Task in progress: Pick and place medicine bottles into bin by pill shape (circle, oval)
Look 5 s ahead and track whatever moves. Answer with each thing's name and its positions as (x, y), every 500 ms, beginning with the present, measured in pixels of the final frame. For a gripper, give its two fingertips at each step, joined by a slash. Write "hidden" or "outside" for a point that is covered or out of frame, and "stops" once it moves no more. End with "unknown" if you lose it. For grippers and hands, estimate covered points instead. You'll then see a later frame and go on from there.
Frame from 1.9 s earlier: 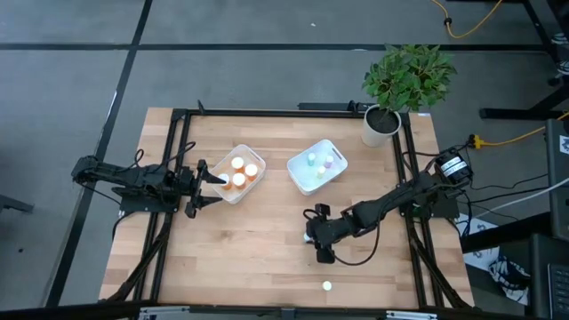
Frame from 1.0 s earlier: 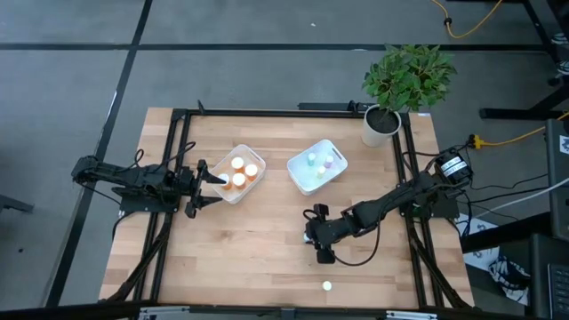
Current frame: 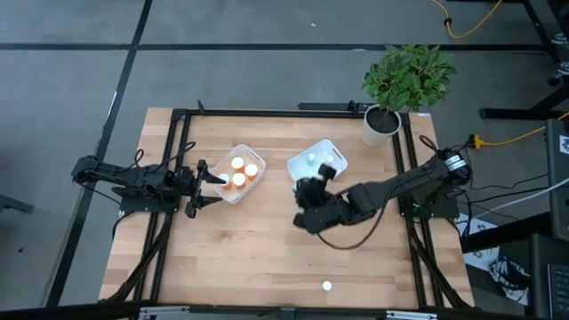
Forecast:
small bottle with light blue cap: (298, 188) (325, 162) (327, 155) (314, 160) hidden hidden hidden hidden hidden hidden (304, 165)
robot's right gripper: (295, 190)/(298, 183) (334, 158)/(340, 152) (322, 165)/(326, 160) (303, 170)/(307, 165) (300, 169)/(304, 165) (299, 170)/(304, 165) (299, 170)/(304, 164) (300, 168)/(305, 162) (300, 165)/(306, 160) (304, 184)/(308, 177) (346, 251)/(348, 243)

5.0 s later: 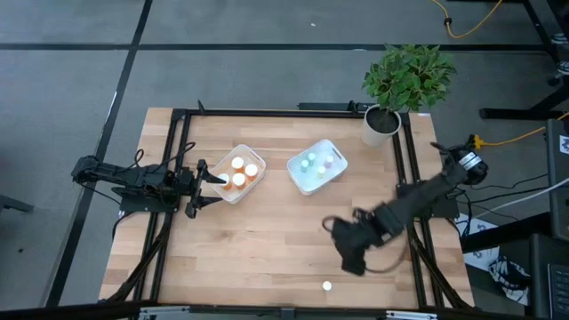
robot's right gripper: (346, 251)/(348, 243) (345, 293)/(345, 285) (343, 290)/(344, 283) (345, 292)/(345, 284) (348, 301)/(347, 293) (341, 294)/(342, 286) (344, 302)/(344, 294) (338, 303)/(340, 286) (327, 299)/(331, 279) (323, 292)/(327, 275) (324, 288)/(327, 278)

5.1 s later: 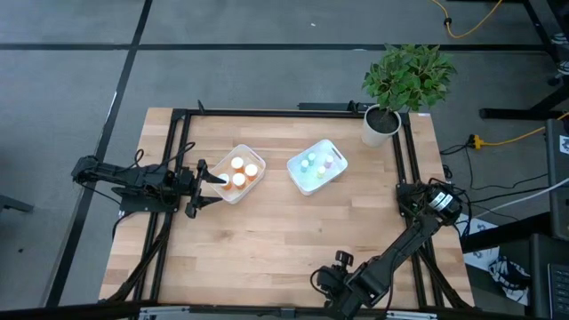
robot's right gripper: (324, 287)/(326, 279) (314, 260)/(316, 252) (298, 188)/(301, 180) (315, 141)/(318, 135) (325, 149)/(328, 143) (322, 152)/(325, 147) stops

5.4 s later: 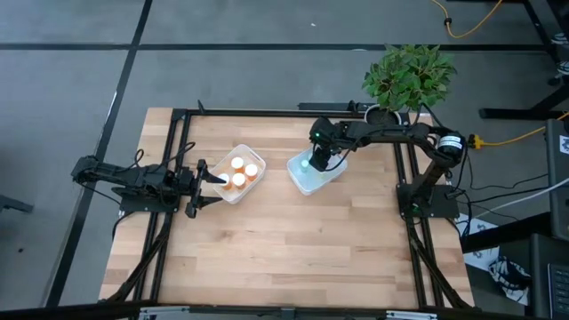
robot's right gripper: (318, 153)/(322, 148) (318, 153)/(322, 148) (317, 154)/(322, 148) (315, 154)/(321, 145) (315, 152)/(322, 143) (317, 176)/(322, 165) (312, 196)/(314, 183) (337, 204)/(336, 191) (362, 222)/(356, 207) (358, 207)/(355, 192) (366, 182)/(365, 168)

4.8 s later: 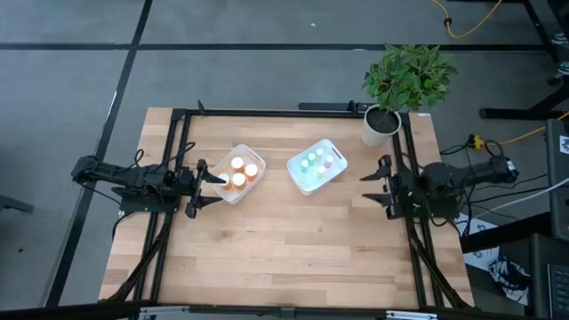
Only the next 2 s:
robot's right gripper: (362, 196)/(359, 182) (376, 184)/(372, 170) (372, 194)/(367, 179) (365, 197)/(361, 184) (365, 197)/(361, 184)

